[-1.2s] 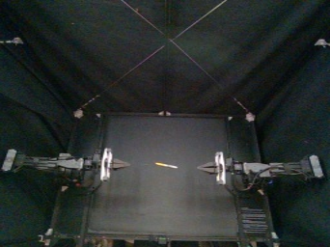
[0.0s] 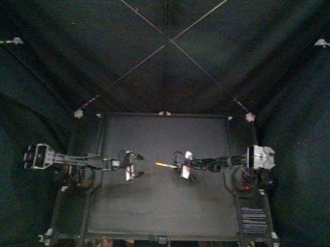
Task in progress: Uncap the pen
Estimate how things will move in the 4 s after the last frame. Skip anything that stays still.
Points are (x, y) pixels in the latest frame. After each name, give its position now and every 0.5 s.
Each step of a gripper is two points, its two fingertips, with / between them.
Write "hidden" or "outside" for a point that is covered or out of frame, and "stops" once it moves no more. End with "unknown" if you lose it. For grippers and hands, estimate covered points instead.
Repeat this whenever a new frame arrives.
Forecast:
orange pen cap: (160, 164) (159, 164) (155, 165) (153, 170) (153, 169) (152, 168) (146, 167) (141, 167) (140, 167)
white pen body: (168, 166) (167, 165) (163, 166) (161, 170) (161, 169) (161, 168) (167, 168) (170, 167) (171, 167)
robot's left gripper: (147, 161)/(146, 173) (147, 160)/(147, 173) (150, 160)/(149, 173) (152, 163)/(151, 175) (153, 163)/(153, 175) (154, 166)/(153, 173) (149, 165)/(148, 172) (142, 165)/(141, 172) (141, 165)/(141, 172)
robot's right gripper: (179, 173)/(181, 164) (178, 173)/(180, 166) (175, 172)/(175, 168) (173, 175)/(173, 170) (172, 175)/(172, 170) (172, 174)/(172, 170) (177, 174)/(177, 169) (181, 173)/(181, 169) (182, 173)/(182, 168)

